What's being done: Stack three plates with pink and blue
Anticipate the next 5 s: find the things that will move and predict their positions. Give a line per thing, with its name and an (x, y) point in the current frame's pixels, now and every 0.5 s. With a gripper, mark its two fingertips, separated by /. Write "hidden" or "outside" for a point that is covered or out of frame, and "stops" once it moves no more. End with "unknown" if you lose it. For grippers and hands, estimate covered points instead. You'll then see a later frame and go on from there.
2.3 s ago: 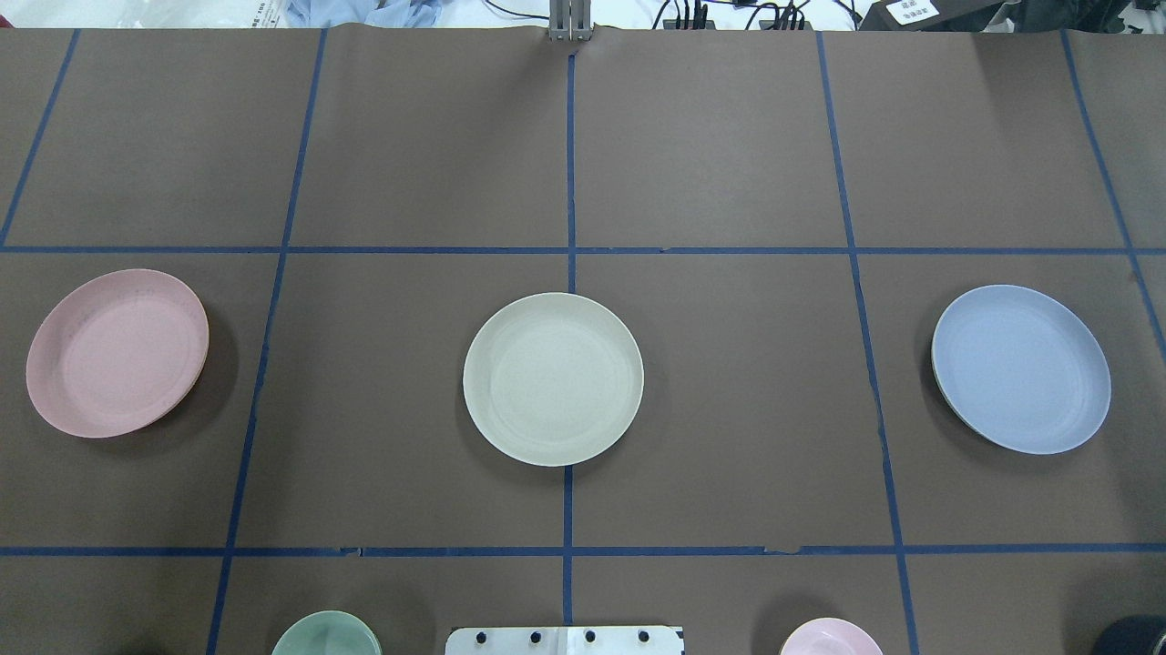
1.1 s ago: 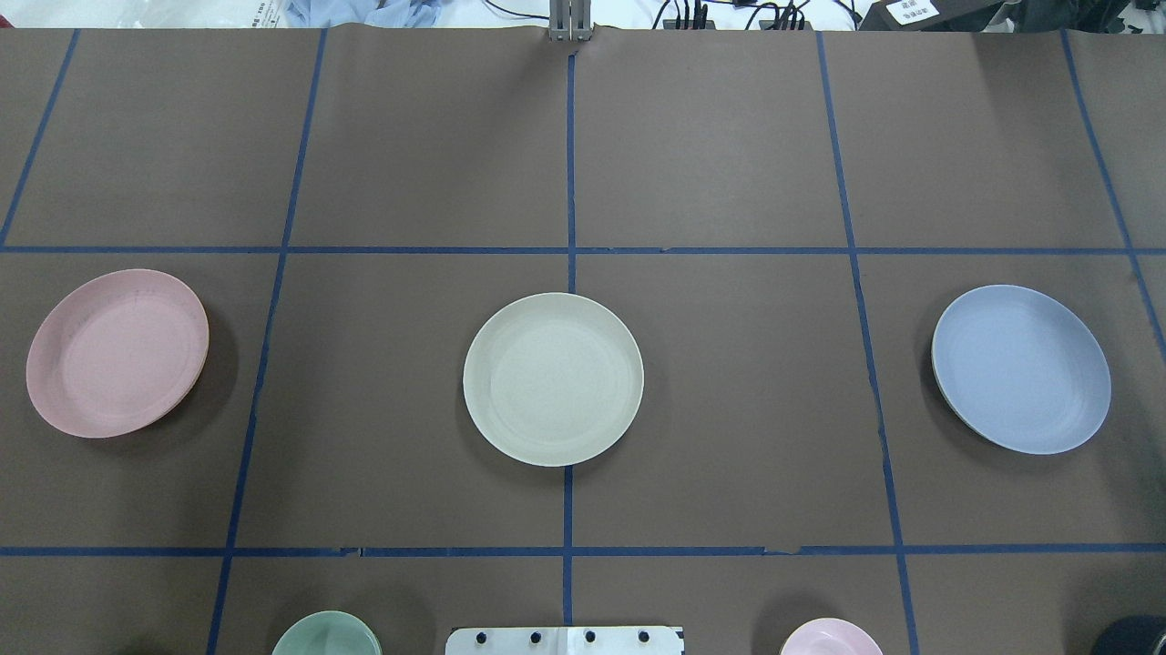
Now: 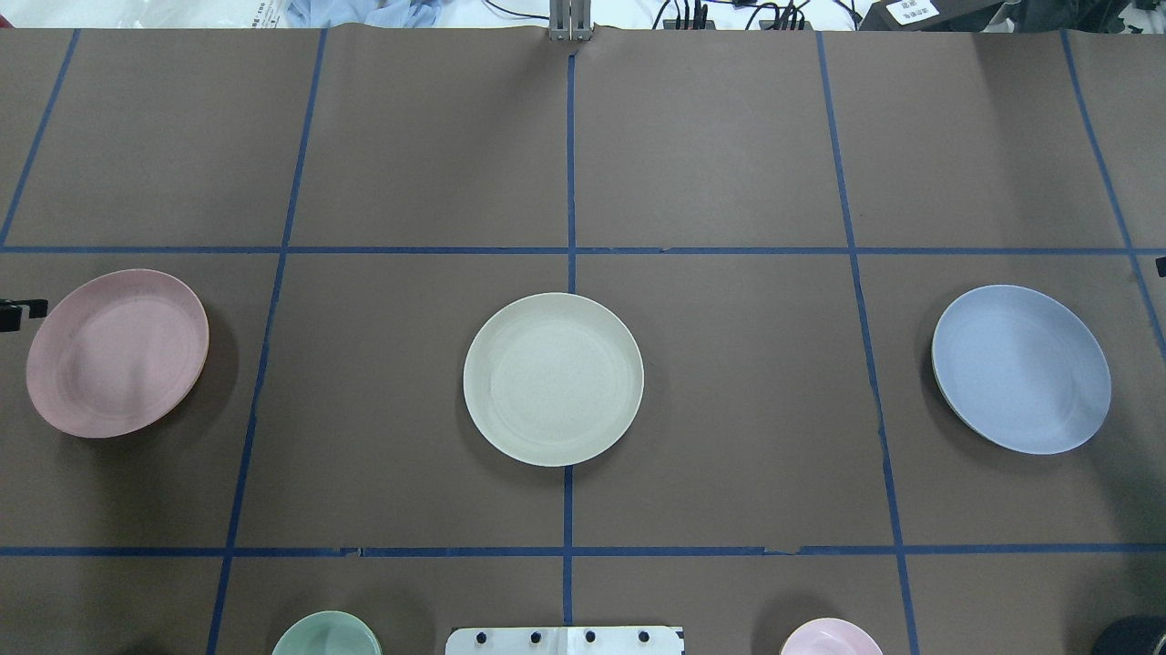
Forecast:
pink plate: (117, 353) (117, 353) (118, 354) (140, 360) (191, 345) (355, 346) (494, 367) (550, 385) stops
robot's left gripper: outside/(47, 310) (23, 317)/(68, 331) (47, 328)/(59, 332) (64, 327)/(66, 327) (114, 309)/(116, 309) (250, 302)/(253, 302) (428, 352)/(430, 352) (459, 372)/(462, 372) (456, 370)/(477, 370) (341, 312)/(399, 334) (191, 265)/(243, 305)
robot's right gripper: (1135, 271)/outside (1141, 279)/outside (1142, 280)/outside (1142, 281)/outside (1141, 281)/outside (1142, 283)/outside (1143, 284)/outside (1142, 284)/outside (1142, 283)/outside (1136, 287)/outside (1096, 334)/(1158, 328)

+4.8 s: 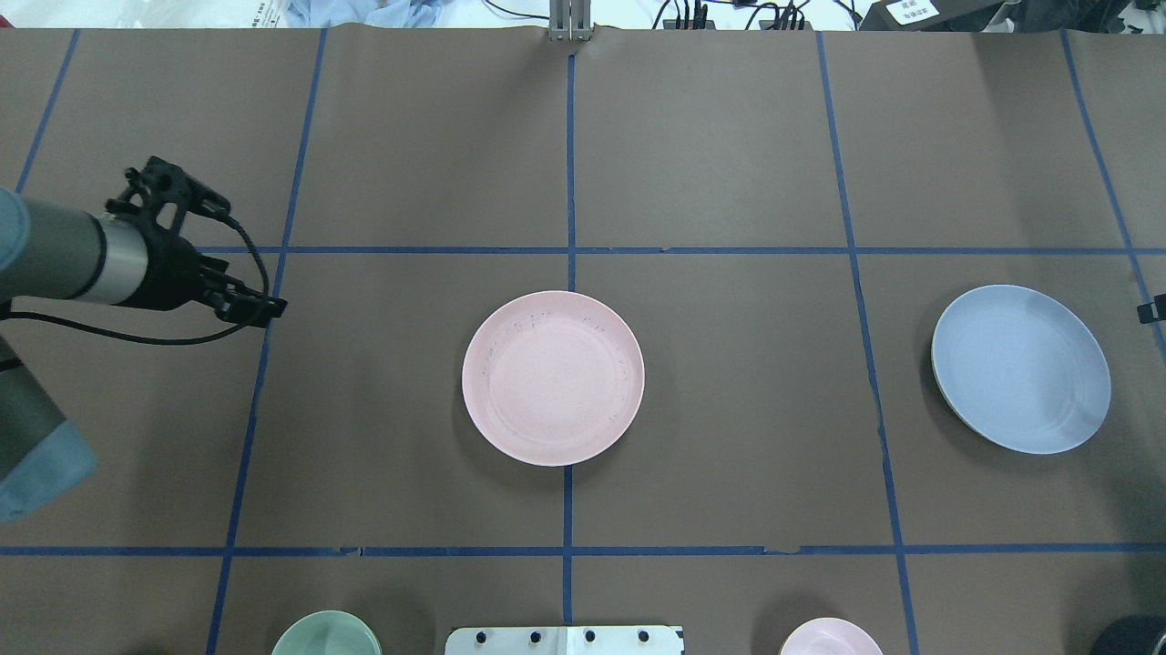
blue plate: (1020, 368) (1020, 368) (1020, 368) (1014, 381) (944, 341) (849, 283) (702, 276) (593, 324) (562, 364) (554, 377) (554, 377)
robot's left gripper: (228, 273)/(281, 309) (173, 264)/(224, 305) (160, 272)/(209, 313) (154, 276)/(204, 317) (112, 282)/(164, 319) outside outside outside outside outside outside
robot's right gripper: (1116, 316)/outside (1074, 360)/(1133, 353) (1069, 376)/(1114, 370) (1070, 368)/(1073, 368) (1029, 340)/(1032, 340) (932, 266)/(934, 267) (782, 287)/(784, 287) (662, 336)/(666, 337) (635, 374)/(638, 375) (614, 377)/(633, 381) (638, 326)/(703, 341)

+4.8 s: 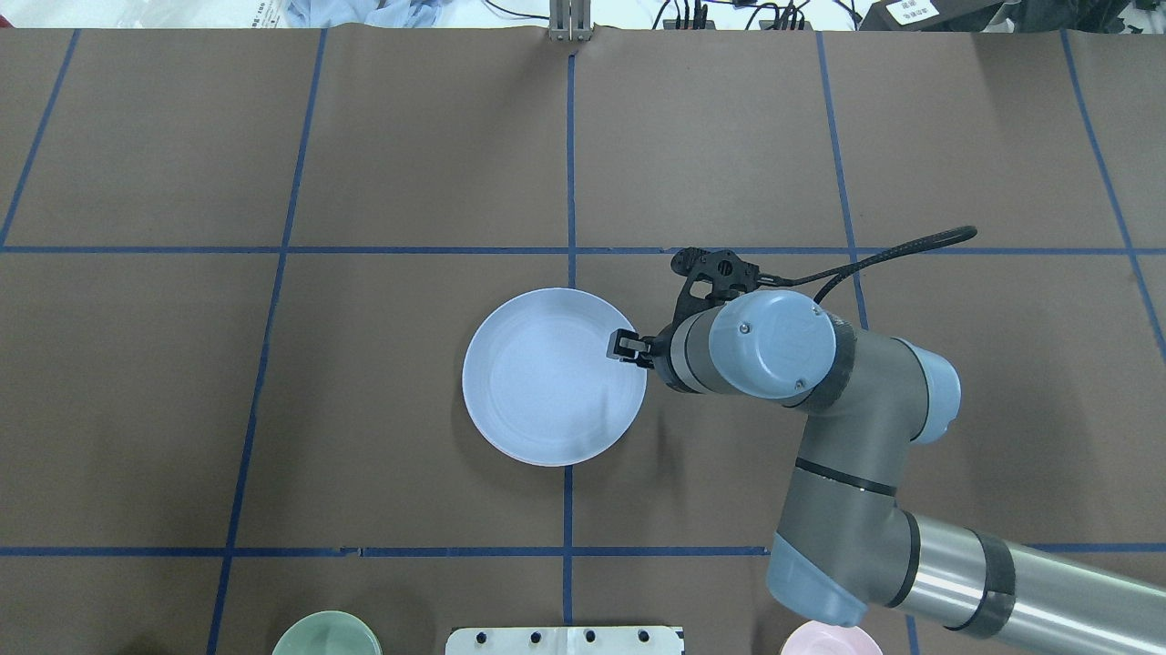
robot's right gripper: (616, 355)/(666, 367) (717, 264)/(785, 273) (936, 185)/(1003, 177) outside outside outside outside outside stops

